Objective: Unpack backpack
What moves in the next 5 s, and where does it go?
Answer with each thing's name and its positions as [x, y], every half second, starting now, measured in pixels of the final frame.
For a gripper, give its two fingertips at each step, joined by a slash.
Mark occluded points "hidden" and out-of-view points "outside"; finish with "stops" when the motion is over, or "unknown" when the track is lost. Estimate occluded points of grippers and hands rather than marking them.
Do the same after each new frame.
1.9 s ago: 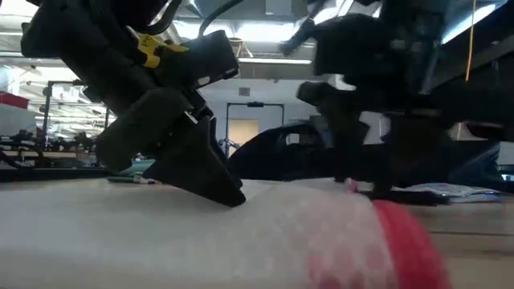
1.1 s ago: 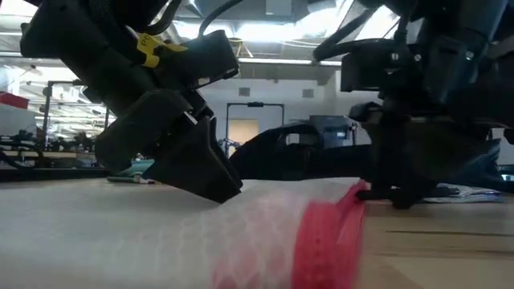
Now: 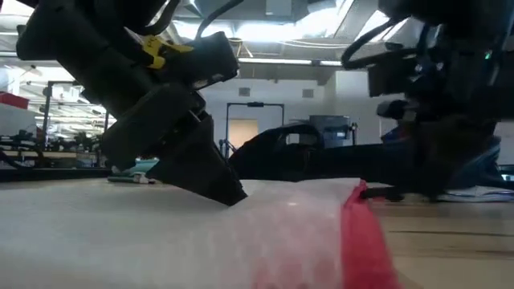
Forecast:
white mesh pouch with pink zipper: [191, 233] [193, 217] stops
black pen: [406, 191] [444, 128] [403, 123] [361, 118] [357, 116] [354, 111] [352, 103] [357, 108] [350, 82] [346, 34] [339, 17]
left gripper: [239, 201]/[239, 189] [255, 190]/[249, 185] [287, 163]/[281, 157] [318, 135]/[313, 128] [317, 133]/[314, 128] [317, 131]/[315, 127] [315, 131]/[315, 126] [315, 136]/[315, 131] [314, 107]/[313, 102] [320, 62]/[318, 56] [318, 44]/[317, 39]
right gripper: [430, 197]/[422, 191] [459, 132]/[455, 127] [415, 128]/[410, 123] [370, 124]/[365, 119] [364, 123]/[359, 117] [362, 115]/[354, 107] [363, 104]/[350, 91] [388, 75]/[382, 60] [411, 78]/[414, 57] [341, 43]/[341, 33] [319, 34]/[318, 21]

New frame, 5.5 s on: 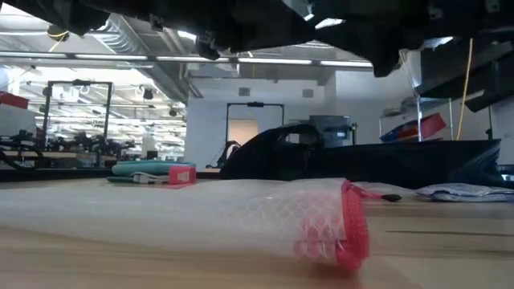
white mesh pouch with pink zipper: [193, 217] [193, 217] [193, 217] [193, 217] [193, 217] [208, 218] [228, 217] [237, 217] [226, 216] [211, 214] [211, 214]
black pen: [332, 7] [329, 4] [325, 6] [315, 24] [293, 66] [250, 121] [238, 137] [238, 138] [215, 135] [146, 160] [149, 191]
left gripper: [314, 35]/[313, 30] [314, 36]/[313, 31] [303, 44]/[301, 37] [259, 83]/[259, 75] [168, 174]/[177, 161] [168, 189]/[171, 177] [170, 192]/[171, 182] [170, 192]/[172, 182] [172, 179]/[172, 170] [168, 138]/[166, 130] [103, 110]/[114, 108]
right gripper: [315, 35]/[315, 14] [314, 24]/[315, 12] [313, 20]/[312, 12] [305, 37]/[303, 29] [284, 79]/[282, 72] [239, 136]/[239, 129] [225, 152]/[224, 144] [224, 152]/[224, 144] [217, 142]/[216, 135] [198, 124]/[197, 119] [190, 129]/[185, 123]

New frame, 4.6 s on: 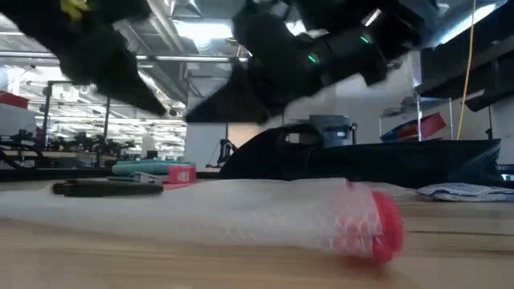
white mesh pouch with pink zipper: [211, 214] [211, 214] [212, 218] [210, 214] [209, 210] [210, 210] [211, 210] [214, 210] [176, 210] [131, 207] [92, 203]
black pen: [108, 189] [160, 192] [195, 200] [188, 160] [167, 134] [96, 160] [39, 181] [39, 181] hidden hidden hidden
left gripper: [163, 114]/[161, 108] [88, 109]/[102, 108] [26, 178]/[29, 166] [28, 189]/[33, 179] [28, 198]/[39, 189] [18, 197]/[49, 188] [22, 192]/[66, 184] [87, 171]/[112, 164] [113, 192]/[134, 188] [59, 195]/[69, 189] [0, 191]/[0, 184]
right gripper: [187, 120]/[187, 116] [190, 131]/[185, 124] [239, 207]/[194, 191] [213, 166]/[191, 156] [192, 129]/[188, 124] [192, 107]/[188, 102] [209, 88]/[205, 84] [288, 80]/[285, 76] [326, 80]/[323, 76] [354, 83]/[350, 79] [373, 86]/[369, 81]

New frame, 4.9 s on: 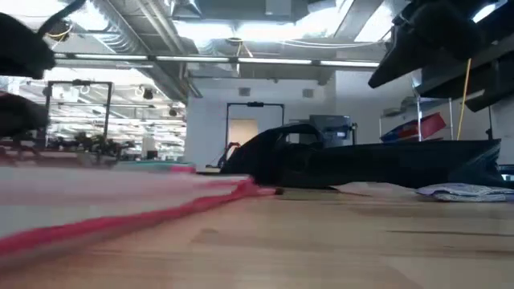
dark backpack: [357, 161] [357, 161] [357, 161] [351, 161] [342, 159] [333, 158] stops
small pale pink translucent packet: [374, 189] [374, 189] [374, 189] [371, 189] [362, 191] [351, 192] [351, 192] [351, 192] [350, 192] [346, 191] [341, 191]
left gripper: [0, 193]/[0, 186] [0, 183]/[0, 177] [119, 112]/[116, 106] [149, 101]/[146, 94] [149, 102]/[147, 96] [149, 102]/[147, 96] [152, 104]/[150, 97] [154, 103]/[152, 97] [156, 103]/[153, 96] [156, 105]/[154, 99] [147, 125]/[151, 120]
right gripper: [373, 87]/[369, 82] [369, 84]/[365, 79] [344, 128]/[340, 124] [303, 145]/[298, 141] [279, 128]/[275, 124] [261, 105]/[258, 101] [304, 108]/[299, 101] [350, 152]/[342, 144] [347, 182]/[339, 171] [334, 193]/[331, 186] [328, 193]/[327, 187]

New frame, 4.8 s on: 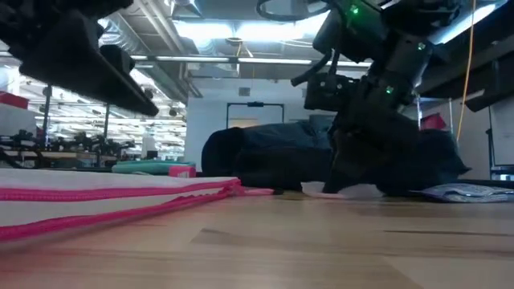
small pale pink translucent packet: [342, 191] [340, 191] [337, 189] [334, 185] [331, 182] [329, 178] [328, 175] [332, 178] [339, 181] stops
left gripper: [154, 113]/[152, 107] [137, 142]/[149, 139] [141, 139]/[152, 135] [151, 127]/[157, 122] [161, 116]/[162, 109] [186, 116]/[186, 109] [203, 133]/[204, 124] [192, 191]/[194, 180] [167, 180]/[174, 166] [166, 204]/[173, 184] [168, 213]/[172, 193]
right gripper: [329, 193]/[328, 187] [327, 193]/[325, 187] [324, 190]/[322, 185] [321, 187]/[318, 182] [318, 184]/[315, 179] [316, 176]/[313, 171] [315, 170]/[312, 166] [318, 172]/[315, 168] [325, 179]/[322, 174] stops

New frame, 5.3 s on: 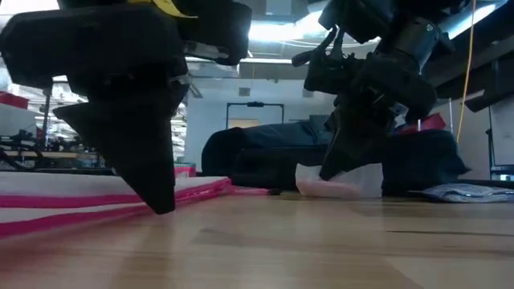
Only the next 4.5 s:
white mesh pouch with pink zipper: [85, 201] [82, 198] [82, 197] [82, 197] [82, 197] [82, 197] [81, 197] [77, 197] [76, 195] [76, 191]
left gripper: [165, 212]/[169, 193] [164, 189]/[167, 171] [161, 182]/[166, 163] [157, 180]/[164, 158] [147, 182]/[154, 161] [137, 194]/[145, 171] [120, 202]/[132, 178] [97, 207]/[116, 185] [86, 208]/[103, 193] [81, 207]/[93, 198]

